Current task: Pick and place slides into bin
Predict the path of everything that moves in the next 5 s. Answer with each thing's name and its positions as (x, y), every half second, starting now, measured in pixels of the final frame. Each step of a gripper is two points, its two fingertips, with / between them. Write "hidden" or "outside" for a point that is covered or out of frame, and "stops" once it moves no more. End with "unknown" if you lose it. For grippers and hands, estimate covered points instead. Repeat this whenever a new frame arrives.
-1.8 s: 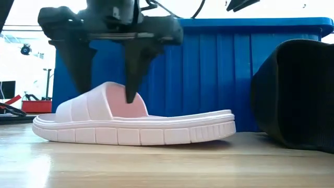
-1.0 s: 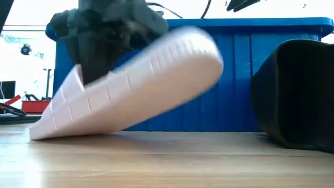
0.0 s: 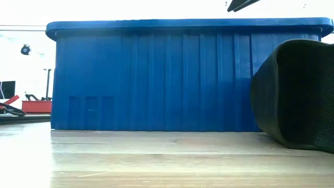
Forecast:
left gripper: outside outside (137, 73)/(141, 74) (135, 78)/(139, 79) (134, 88)/(138, 89) (131, 92)/(138, 93) (128, 91)/(142, 92) (125, 89)/(145, 91) (129, 73)/(148, 75) (130, 64)/(150, 66) outside
right gripper: (228, 11)/(234, 11) (228, 11)/(234, 12) (228, 11)/(234, 12) (228, 11)/(235, 12) (227, 11)/(235, 12) (227, 10)/(235, 12) (227, 10)/(235, 12) (227, 10)/(235, 13) (227, 10)/(235, 13) (228, 11)/(235, 13) (233, 16)/(240, 18)

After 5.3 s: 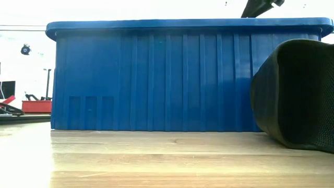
black slide sandal: (299, 95) (299, 95) (299, 95) (299, 95) (299, 95) (299, 95) (299, 95) (299, 95) (299, 95) (302, 96) (302, 85)
right gripper: (240, 22)/(246, 25) (239, 21)/(245, 24) (239, 21)/(244, 24) outside outside outside outside (241, 49)/(280, 36) (250, 76)/(297, 73) (260, 102)/(300, 107) (259, 103)/(273, 104)

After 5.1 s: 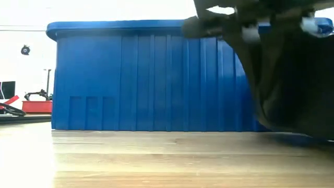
black slide sandal: (302, 83) (249, 21) hidden (154, 1) hidden hidden hidden hidden hidden hidden hidden
right gripper: (259, 102)/(266, 101) outside outside outside outside outside (177, 78)/(183, 79) (186, 91)/(192, 92) (196, 98)/(201, 99) (190, 94)/(195, 95) (177, 84)/(185, 85)

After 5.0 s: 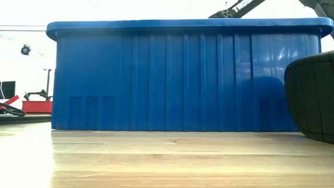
right gripper: (177, 84)/(185, 85) (180, 93)/(190, 94) (179, 92)/(190, 93) (182, 97)/(192, 98) (185, 99)/(195, 100) (185, 99)/(195, 100) (184, 99)/(196, 100) (177, 93)/(190, 94) (169, 68)/(181, 73) (172, 19)/(178, 28) outside

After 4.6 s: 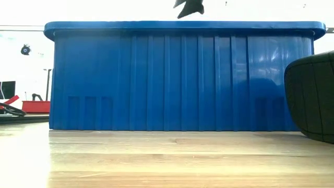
black slide sandal: (317, 97) (317, 97) (317, 97) (317, 97) (317, 96) (314, 95) (301, 82) (269, 31) (250, 1) hidden hidden
right gripper: (174, 8)/(178, 18) outside outside outside outside outside outside outside outside outside (202, 65)/(208, 66)

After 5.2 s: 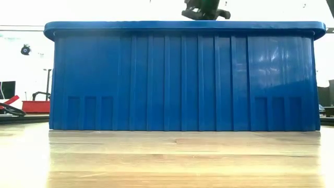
right gripper: (202, 65)/(208, 66) (181, 78)/(186, 79) (180, 78)/(185, 79) (179, 82)/(185, 83) (179, 86)/(185, 87) (176, 87)/(187, 88) (170, 86)/(189, 87) (161, 86)/(181, 87) (158, 73)/(177, 75) (154, 61)/(173, 63) (152, 53)/(171, 56)

